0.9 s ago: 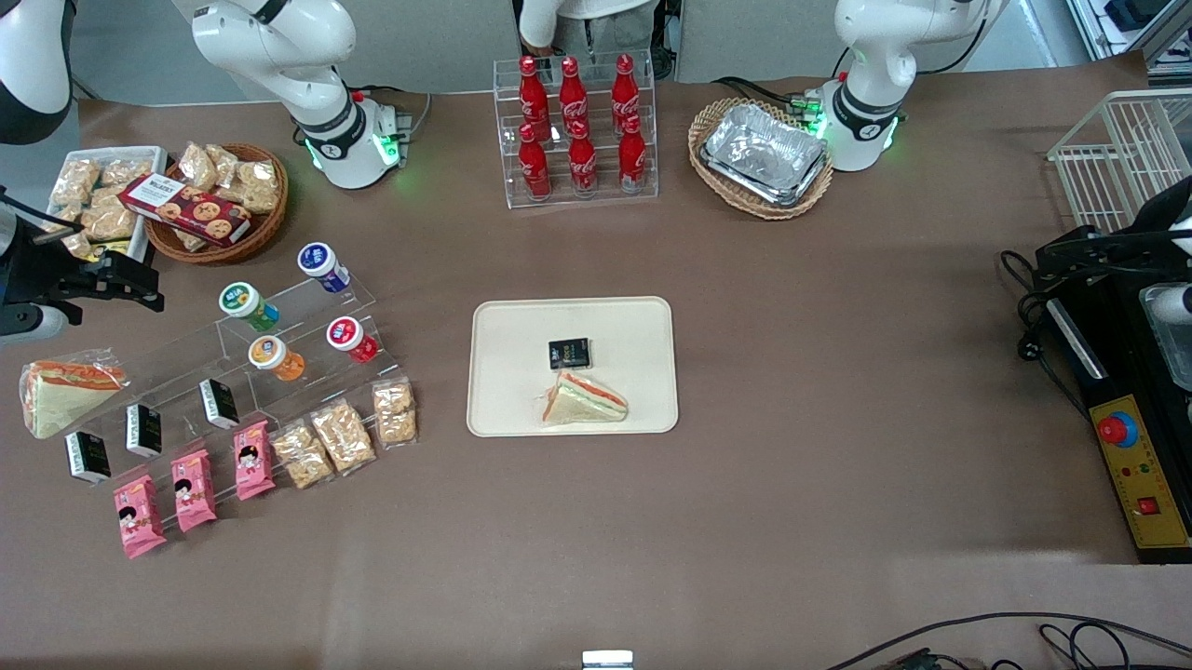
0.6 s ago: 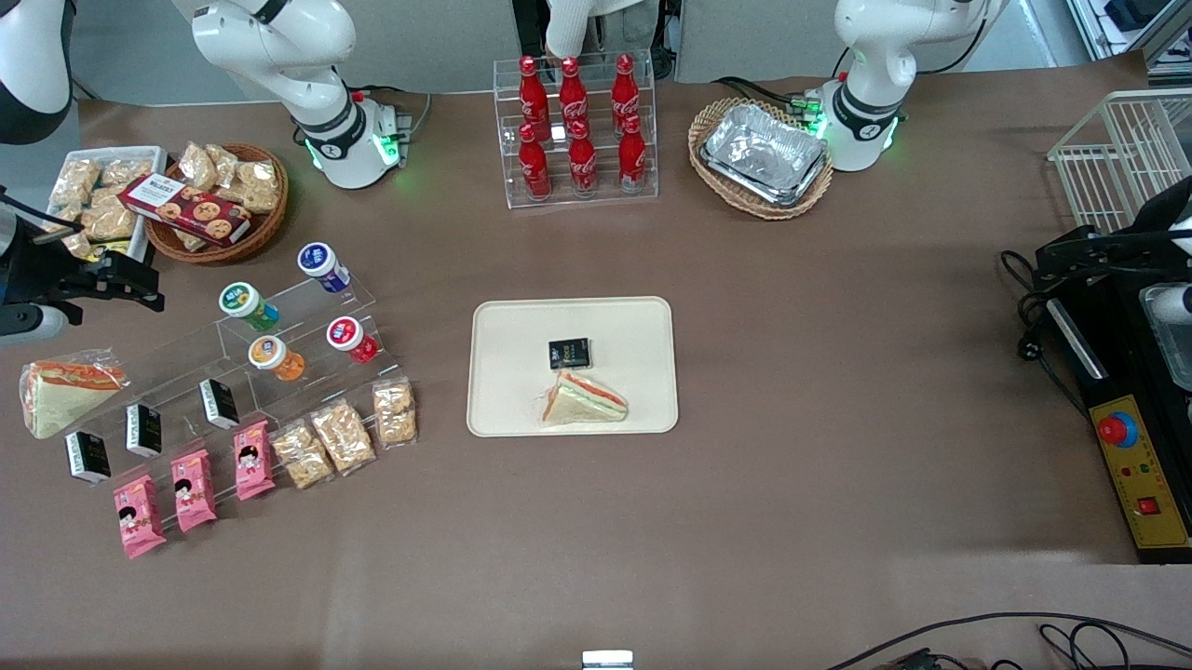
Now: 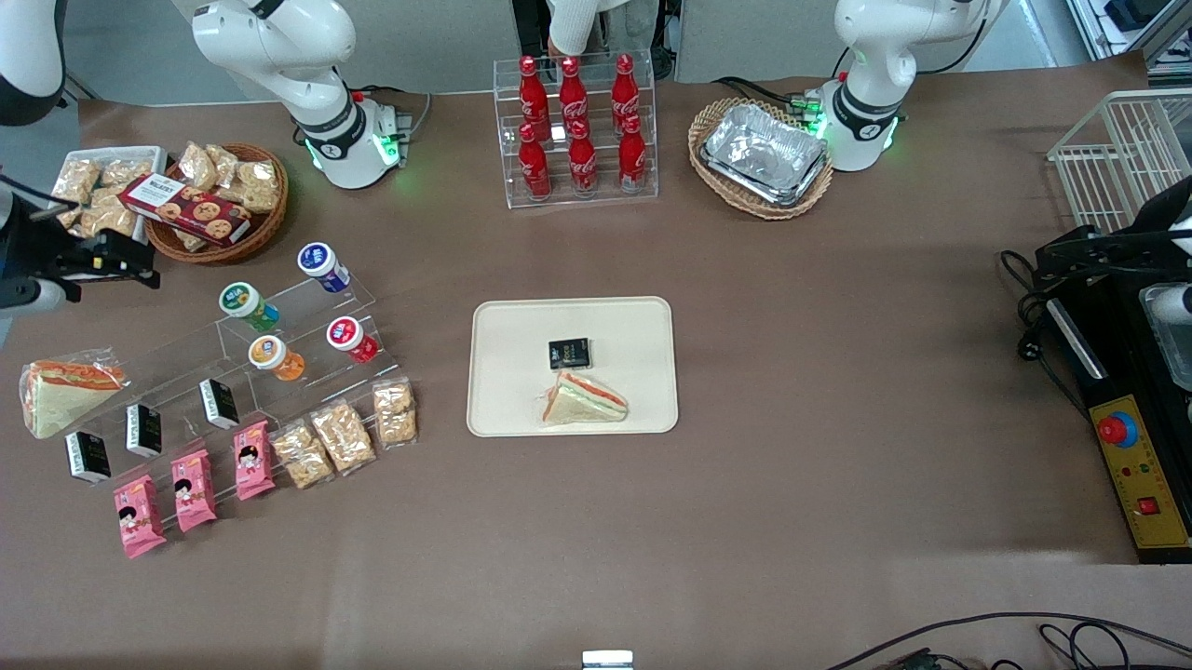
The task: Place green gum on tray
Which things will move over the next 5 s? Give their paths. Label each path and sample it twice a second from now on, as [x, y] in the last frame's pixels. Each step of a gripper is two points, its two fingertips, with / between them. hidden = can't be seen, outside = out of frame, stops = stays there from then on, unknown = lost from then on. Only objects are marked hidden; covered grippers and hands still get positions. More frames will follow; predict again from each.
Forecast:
green gum bottle: [248, 305] [248, 305] [248, 305] [248, 305] [248, 305] [248, 305] [248, 305] [248, 305] [247, 305] [223, 292] [199, 279]
gripper: [87, 296]/[159, 284] [133, 269]/[196, 256] [173, 291]/[232, 279] [198, 307]/[253, 297] [209, 316]/[263, 306] [214, 318]/[267, 308] [223, 319]/[265, 311] [229, 320]/[261, 314] [229, 320]/[261, 314] [214, 317]/[247, 311] [170, 296]/[207, 288]

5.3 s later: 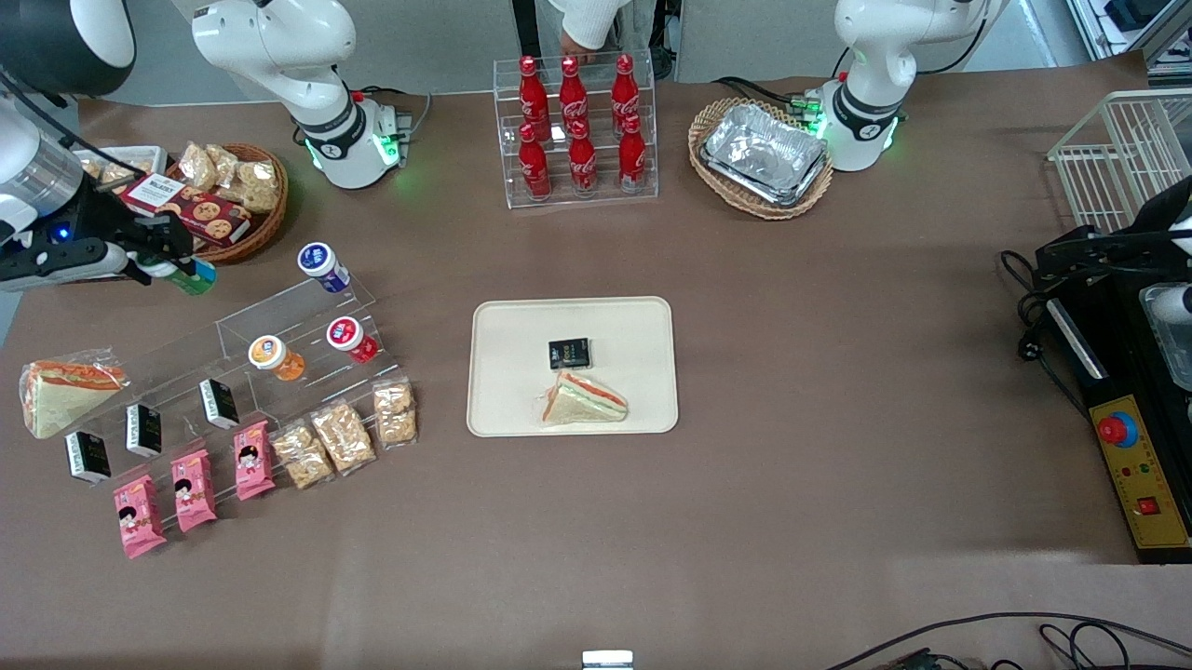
green gum bottle: [184, 272] [264, 262] [387, 269] [465, 299] [493, 322] [496, 333] stops
gripper: [154, 280]/[193, 272] [228, 264]/[268, 259] [361, 264]/[399, 265] [449, 296]/[483, 299] [478, 323]/[509, 327] [480, 337]/[508, 341] [482, 342]/[509, 345] [475, 341]/[515, 346] [472, 340]/[518, 345] [444, 335]/[493, 341] [351, 321]/[410, 323]

